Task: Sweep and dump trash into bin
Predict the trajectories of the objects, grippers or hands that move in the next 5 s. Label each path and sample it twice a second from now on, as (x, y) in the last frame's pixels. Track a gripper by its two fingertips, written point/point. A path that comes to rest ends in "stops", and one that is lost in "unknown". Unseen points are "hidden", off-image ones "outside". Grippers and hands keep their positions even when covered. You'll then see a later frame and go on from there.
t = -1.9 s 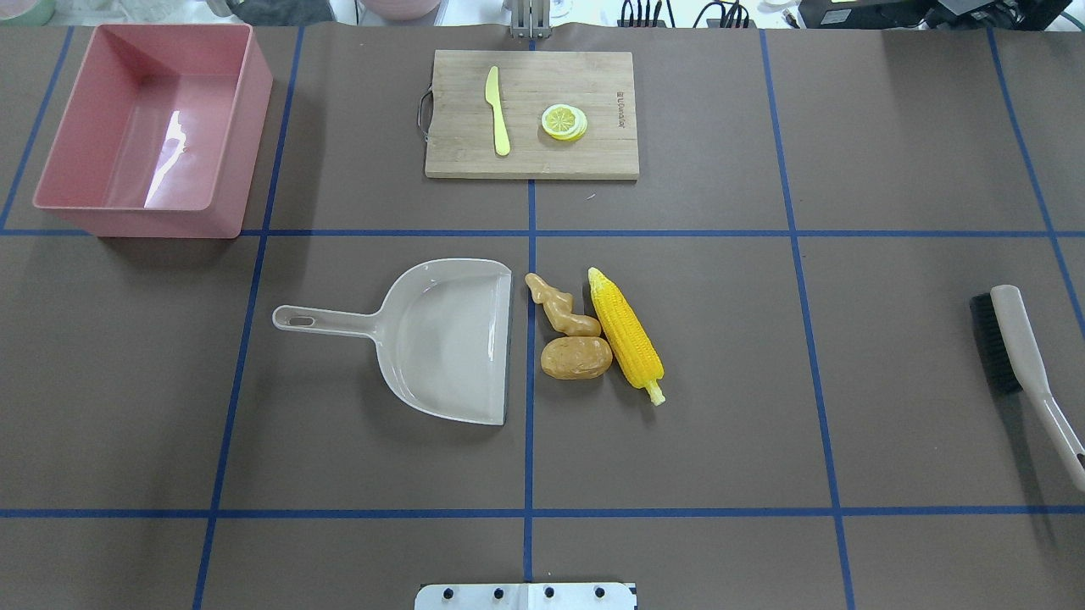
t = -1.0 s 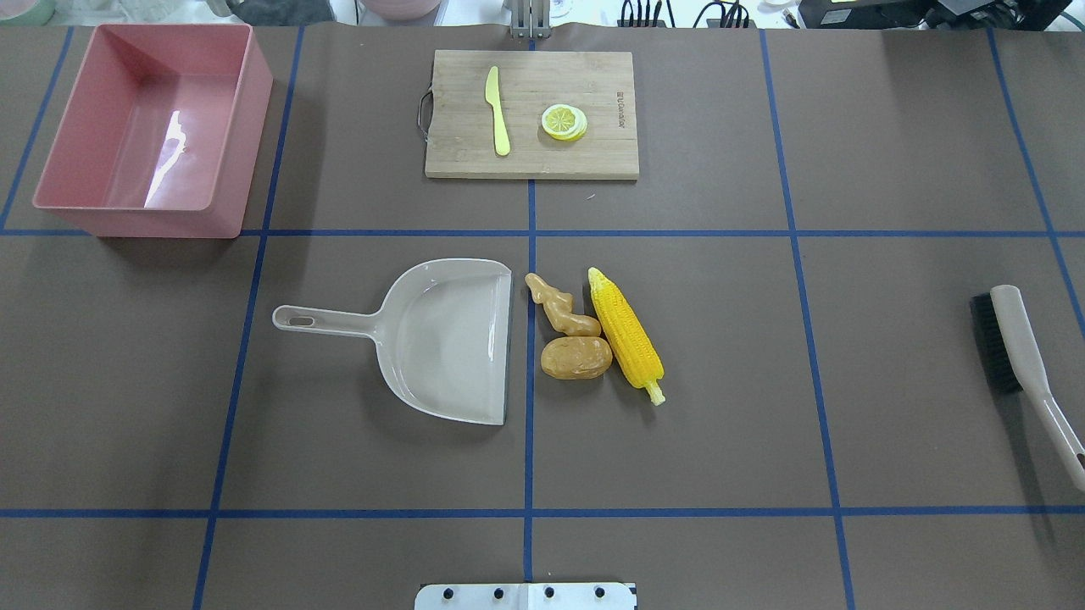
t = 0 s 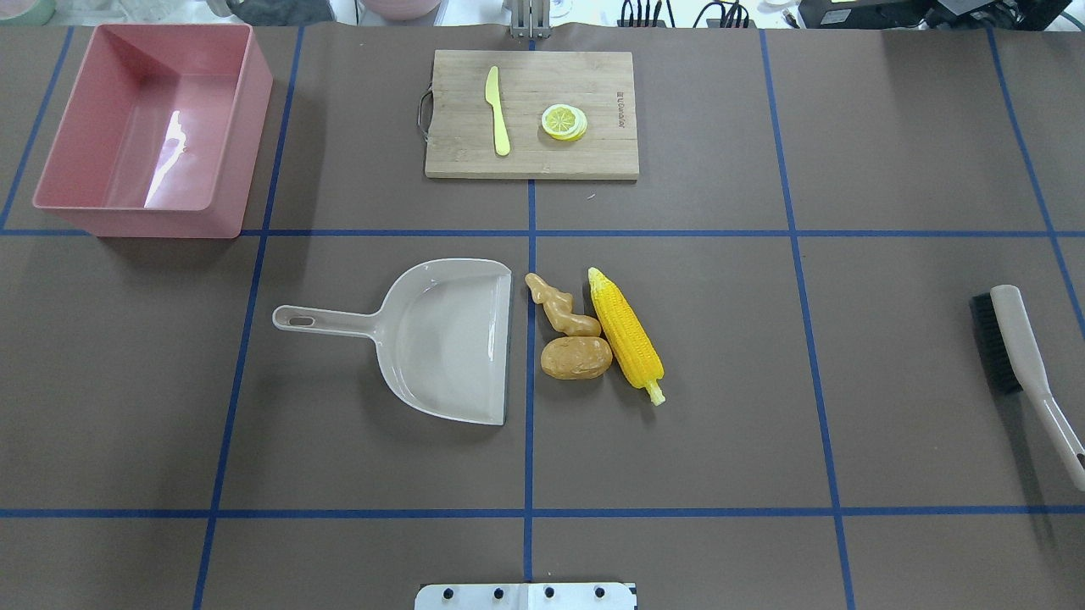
robot's left gripper: outside outside outside/(25, 169) (222, 169)/(233, 228) (329, 198)/(329, 266) (329, 221)/(320, 290) (293, 251)/(285, 318) (319, 253)/(320, 317) (345, 274)/(344, 337) (351, 288)/(348, 351) (351, 294)/(349, 355)
robot's right gripper: outside outside outside outside outside outside outside outside (1072, 410)/outside (1056, 426)/outside (1036, 436)/outside

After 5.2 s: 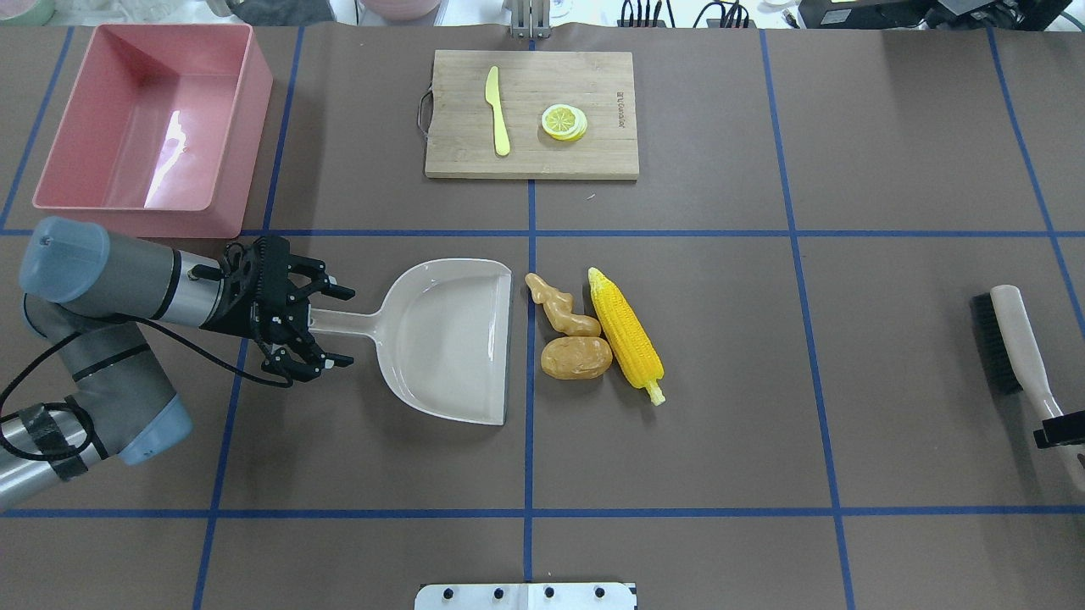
white brush with black bristles: (1024, 371) (1024, 371) (1022, 373) (999, 371) (912, 358) (825, 356) (739, 375) (677, 376) (637, 381) (594, 377) (553, 376)
yellow corn cob: (626, 334) (626, 334) (626, 334) (626, 334) (626, 334) (626, 334) (626, 334) (623, 334) (601, 335) (562, 336) (526, 336)
brown potato: (576, 358) (576, 358) (576, 358) (576, 358) (576, 358) (576, 358) (576, 358) (575, 358) (552, 361) (513, 358) (480, 363)
tan ginger root: (559, 308) (559, 308) (559, 308) (559, 308) (559, 308) (559, 308) (559, 308) (559, 308) (549, 310) (523, 303) (492, 291)
robot's left gripper: (353, 299)/(350, 361) (367, 318)/(363, 378) (378, 322)/(374, 383) (371, 323)/(367, 384) (367, 320)/(366, 380) (370, 320)/(370, 379) (373, 318)/(375, 377) (379, 316)/(382, 374) stops
robot's right gripper: (1032, 441)/outside (1026, 449)/(1079, 447) (1038, 453)/(1059, 452) (1024, 455)/(1042, 454) (943, 432)/(962, 433) (804, 424)/(824, 426) (720, 450)/(741, 449) (676, 457)/(697, 456) (632, 460)/(653, 459) (587, 456)/(608, 455) (543, 454)/(565, 454)

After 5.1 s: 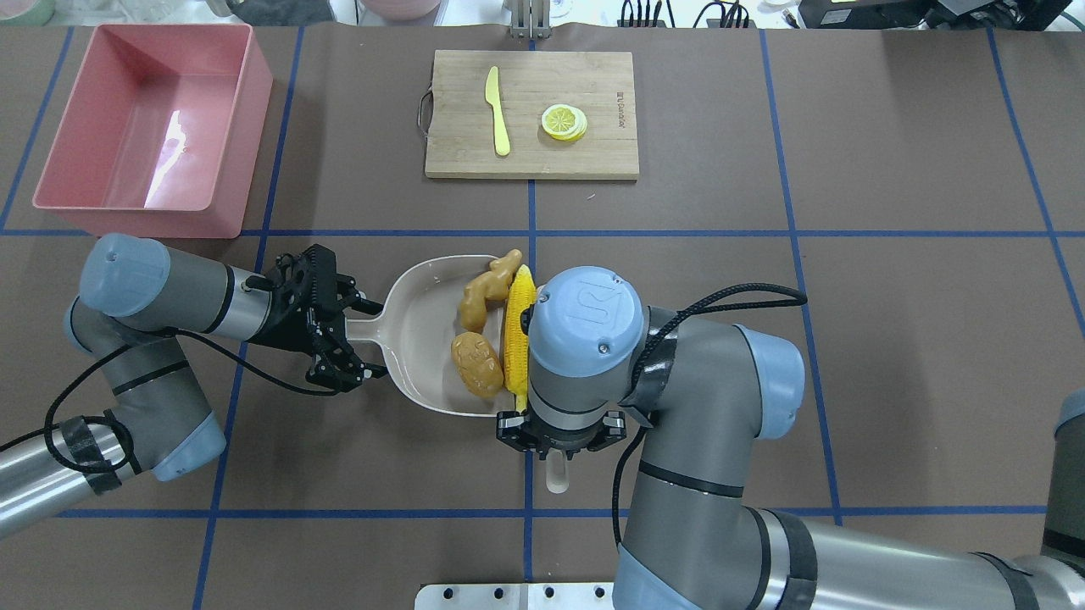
white dustpan: (431, 336) (431, 336) (431, 336) (431, 336) (431, 336) (431, 336) (439, 330) (446, 321) (441, 297) (396, 219) (328, 146)
white brush with black bristles: (549, 376) (513, 374) (499, 373) (502, 367) (567, 342) (676, 317) (822, 300) (920, 299) (979, 306) (999, 319) (1010, 324)
yellow corn cob: (522, 336) (484, 337) (478, 339) (478, 339) (478, 339) (478, 339) (483, 332) (489, 321) (485, 295) (444, 214) (371, 130)
brown potato: (476, 364) (454, 370) (443, 373) (441, 373) (442, 373) (442, 373) (451, 368) (457, 361) (454, 340) (419, 265) (359, 178)
tan ginger root: (488, 290) (439, 302) (426, 315) (426, 315) (426, 315) (426, 315) (429, 312) (433, 303) (427, 279) (381, 205) (309, 143)
robot's left gripper: (380, 314)/(384, 372) (381, 313)/(385, 371) (381, 313)/(385, 371) (381, 314)/(385, 371) (382, 313)/(385, 371) (381, 314)/(384, 371) (384, 319)/(387, 367) (392, 331)/(393, 352) (390, 308)/(392, 330) (343, 237)/(349, 260) (277, 176)/(290, 193)
robot's right gripper: (539, 454)/(560, 454) (498, 453)/(519, 452) (484, 452)/(506, 452) (480, 449)/(503, 448) (538, 422)/(560, 420) (674, 400)/(697, 399) (828, 379)/(851, 379) (945, 376)/(968, 376) (998, 391)/(1020, 392) (1016, 401)/(1037, 402) (1029, 405)/(1049, 404)

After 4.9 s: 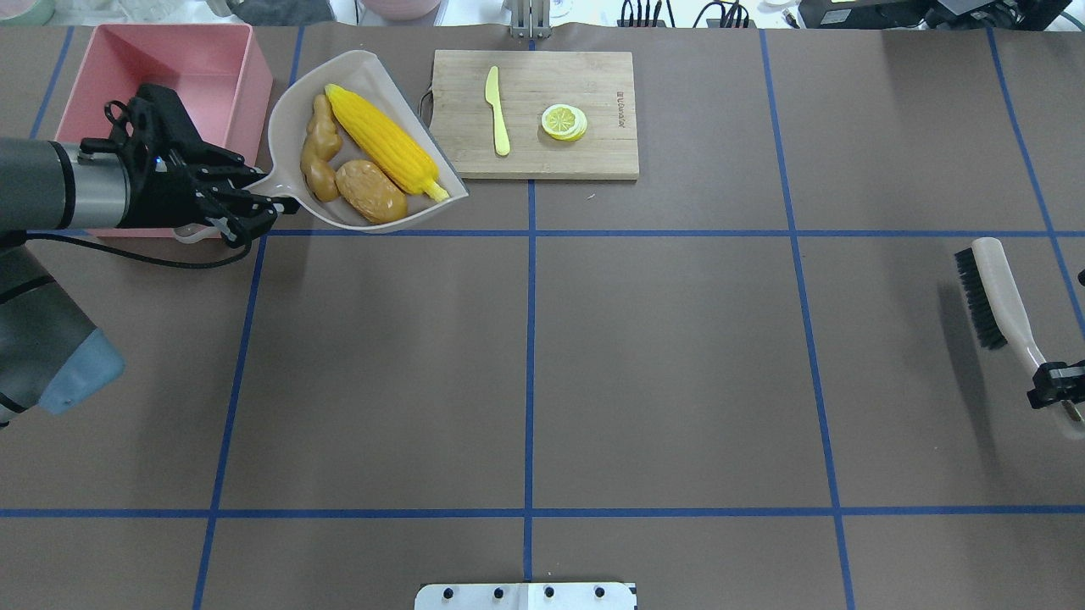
white dustpan: (339, 152) (281, 124) (225, 130) (210, 125) (160, 122) (146, 118) (158, 111) (213, 120) (305, 165) (355, 217) (380, 274)
white brush with black bristles: (1007, 322) (1019, 333) (1022, 344) (1022, 348) (1021, 351) (1021, 356) (1021, 366) stops
yellow corn cob: (385, 141) (311, 89) (239, 86) (235, 77) (299, 172) (316, 234) (318, 280) stops
brown potato: (370, 191) (313, 127) (245, 112) hidden (202, 127) (215, 99) (217, 95) hidden (217, 93) stops
tan ginger root: (320, 147) (260, 128) (201, 132) hidden (176, 175) hidden hidden (144, 167) stops
robot's left gripper: (290, 186)/(301, 205) (245, 170)/(260, 177) (194, 178)/(207, 175) (192, 185)/(199, 169) (143, 176)/(147, 153) (125, 175)/(127, 152) (131, 170)/(134, 149) (184, 176)/(191, 164) (264, 210)/(274, 211) (319, 262)/(324, 281) (354, 334)/(355, 357)
robot's right gripper: (1025, 402)/(1045, 402) (1045, 417)/(1064, 416) (1050, 427)/(1068, 425) (1050, 430)/(1068, 429) (1049, 433)/(1067, 431) (1048, 434)/(1066, 433) (1042, 435)/(1072, 433) (1033, 434)/outside (1058, 418)/outside outside outside

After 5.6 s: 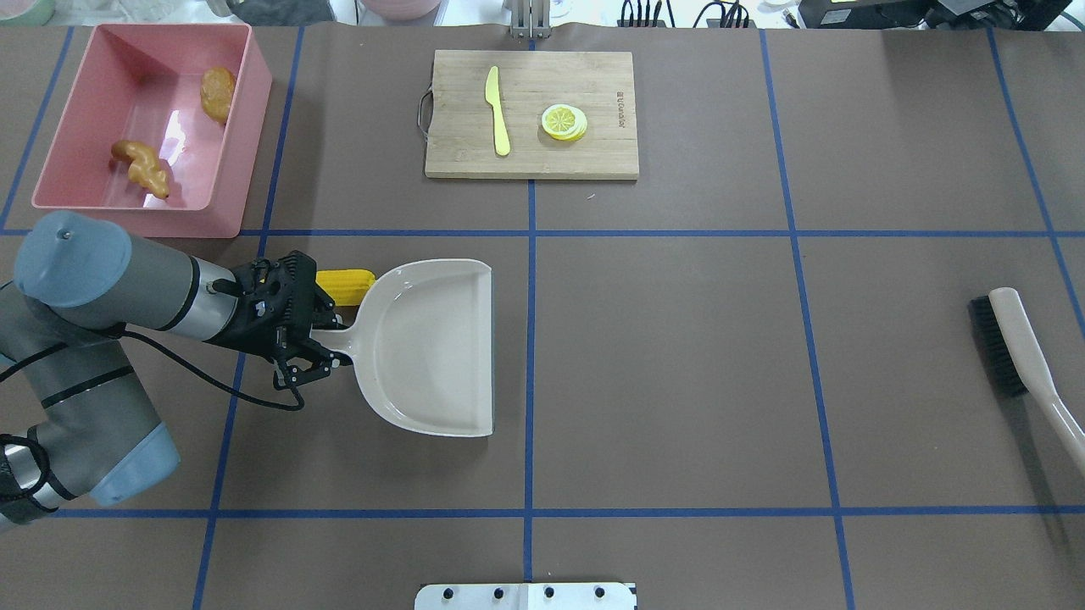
robot's left gripper: (353, 338)/(351, 361) (361, 336)/(357, 359) (366, 347)/(363, 370) (368, 329)/(363, 384) (333, 294)/(329, 362) (202, 166)/(218, 233) (32, 138)/(69, 194) outside outside outside outside

